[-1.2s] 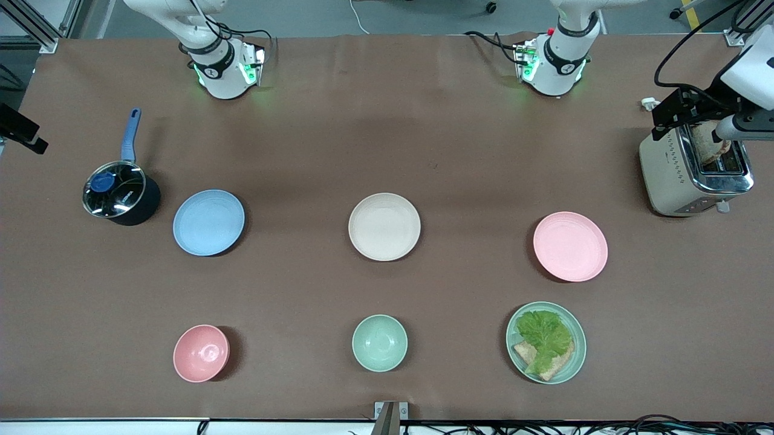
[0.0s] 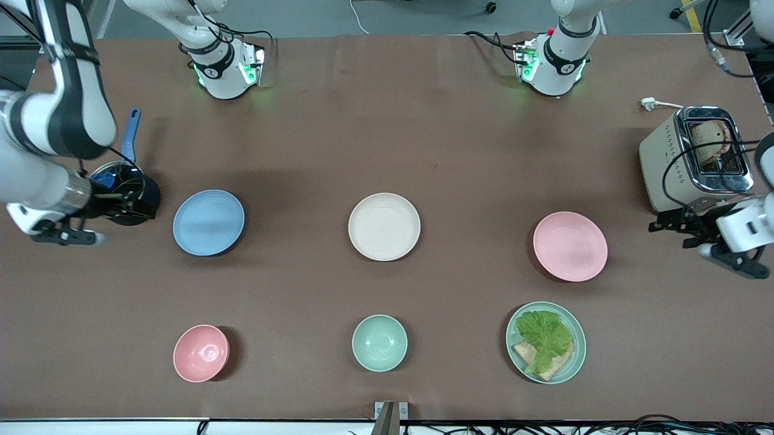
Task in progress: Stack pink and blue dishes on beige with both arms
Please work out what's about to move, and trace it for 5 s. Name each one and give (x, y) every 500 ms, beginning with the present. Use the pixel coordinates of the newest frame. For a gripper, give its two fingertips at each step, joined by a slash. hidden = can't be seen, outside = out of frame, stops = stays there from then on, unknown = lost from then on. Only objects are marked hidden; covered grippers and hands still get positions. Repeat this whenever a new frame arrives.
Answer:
blue plate: (208, 222) (208, 222) (208, 222) (209, 222) (212, 225) (204, 228) (219, 237) (274, 231) (329, 221) (372, 213) (388, 212)
pink plate: (570, 245) (570, 245) (571, 245) (572, 247) (532, 239) (482, 233) (421, 224) (394, 221) (389, 223) stops
robot's left gripper: (651, 229)/(682, 244) (611, 248)/(635, 259) (604, 253)/(617, 259) (603, 256)/(605, 256) (586, 246)/(587, 247) (518, 232)/(520, 232) (454, 222)/(455, 222) (426, 214)/(427, 214) (433, 228)/(452, 227) (555, 224)/(603, 224) (616, 153)/(675, 156)
robot's right gripper: (115, 213)/(151, 215) (157, 228)/(185, 224) (164, 228)/(190, 224) (179, 225)/(195, 223) (186, 224)/(187, 224) (173, 229)/(174, 229) (171, 234)/(172, 234) (234, 226)/(236, 226) (289, 215)/(290, 215) (338, 202)/(339, 202) (357, 202)/(358, 202)

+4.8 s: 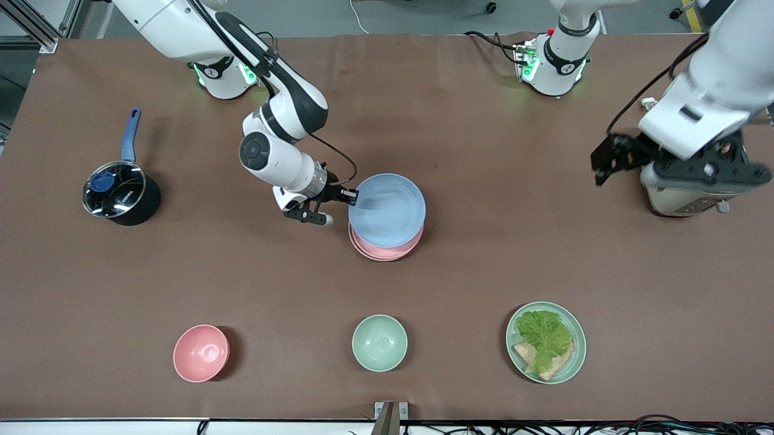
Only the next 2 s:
robot's left gripper: (599, 183)/(654, 187) (640, 139)/(700, 142) (655, 131)/(713, 133) (656, 133)/(711, 135) (648, 134)/(703, 137)
robot's right gripper: (352, 202)/(353, 202) (357, 205)/(359, 205) (311, 219)/(334, 223) (127, 212)/(165, 223) (4, 156)/(53, 168)

